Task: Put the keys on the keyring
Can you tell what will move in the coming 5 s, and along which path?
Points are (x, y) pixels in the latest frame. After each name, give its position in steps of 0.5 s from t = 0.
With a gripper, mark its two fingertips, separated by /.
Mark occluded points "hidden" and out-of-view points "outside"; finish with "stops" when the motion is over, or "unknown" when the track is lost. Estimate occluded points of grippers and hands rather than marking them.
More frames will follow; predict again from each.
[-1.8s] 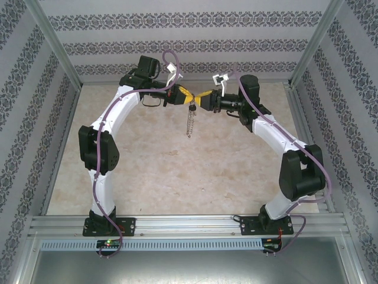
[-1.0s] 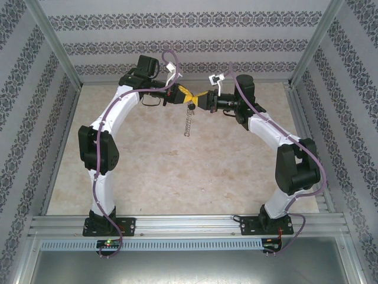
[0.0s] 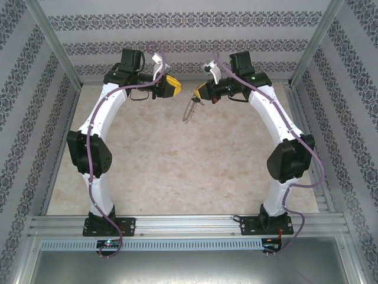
large metal keyring with small loops: (190, 109) (190, 114) (191, 119) (192, 122) (190, 122) (188, 122) (188, 124) (188, 126) stops
black-headed key: (197, 101) (197, 105) (198, 110) (197, 114) (196, 114) (194, 114) (192, 115) (190, 117) stops
robot's left gripper: (180, 86)/(180, 90) (179, 91)/(180, 94) (185, 97)/(184, 100) (192, 103)/(191, 105) (190, 104)/(190, 106) (187, 101)/(186, 104) (186, 106)/(186, 109) stops
robot's right gripper: (196, 93)/(196, 93) (198, 101)/(198, 100) (198, 104)/(198, 104) (196, 106)/(196, 106) (197, 106)/(197, 105) (197, 103)/(197, 103) (191, 107)/(191, 107) stops

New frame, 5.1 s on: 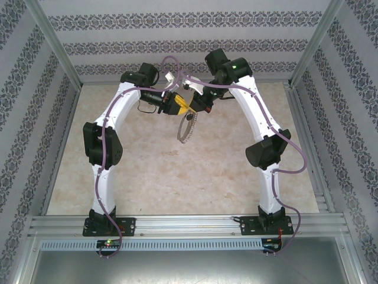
large metal keyring with small loops: (187, 127) (185, 126) (189, 124) (193, 120) (193, 118) (191, 118) stops
black-headed key: (190, 118) (190, 118) (191, 117) (194, 113) (194, 111) stops
robot's left gripper: (187, 108)/(186, 111) (187, 109)/(187, 109) (189, 108)/(189, 108) (191, 104)/(191, 104) (191, 102)/(191, 102) stops
robot's right gripper: (190, 109)/(190, 109) (190, 108)/(190, 108) (192, 106)/(195, 100) (203, 111)/(209, 107) (200, 107)/(205, 103) (195, 105)/(200, 102) (195, 106)/(195, 106) (186, 110)/(187, 110) (198, 108)/(201, 105) (196, 116)/(201, 112) (190, 114)/(194, 111)

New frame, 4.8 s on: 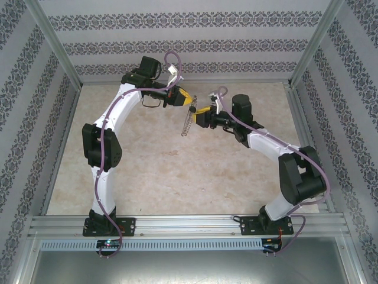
large metal keyring with small loops: (189, 117) (188, 116) (187, 116) (186, 116) (188, 115) (190, 118) (195, 115) (197, 112) (197, 115) (160, 122) (149, 140)
black-headed key: (193, 111) (191, 109) (190, 108) (191, 107) (196, 105) (200, 105) (204, 99) (206, 94) (200, 96) (167, 106) (167, 138)
robot's left gripper: (191, 101)/(191, 101) (191, 101)/(191, 101) (191, 101)/(191, 101) (191, 101)/(191, 101) (192, 101)/(192, 101) (192, 101)/(192, 101) (194, 102)/(194, 102) (188, 100)/(189, 103) (163, 90)/(167, 95) (135, 81)/(143, 84) (130, 80)/(139, 82)
robot's right gripper: (193, 116)/(197, 112) (190, 112)/(191, 112) (187, 110)/(187, 110) (188, 111)/(188, 111) (195, 107)/(195, 107) (200, 105)/(200, 105) (204, 104)/(204, 103) (205, 91)/(206, 91) (201, 96)/(202, 96) (166, 106)/(166, 106) (165, 138)/(165, 138)

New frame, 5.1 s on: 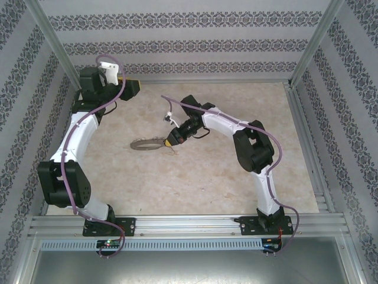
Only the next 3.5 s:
large metal keyring with small loops: (148, 144) (156, 151) (163, 156) (165, 157) stops
black-headed key: (168, 146) (176, 153) (187, 160) (194, 164) stops
robot's left gripper: (130, 80)/(139, 82) (131, 82)/(140, 83) (131, 80)/(140, 82) (132, 82)/(141, 84) (130, 82)/(144, 84) (121, 99)/(141, 104) (112, 135)/(133, 137) (115, 136)/(135, 138)
robot's right gripper: (167, 145)/(167, 144) (175, 153)/(175, 153) (187, 160)/(188, 160) (194, 164)/(195, 163) (198, 148)/(211, 141) (227, 117)/(246, 115) (244, 126)/(264, 127) (243, 134)/(262, 134)

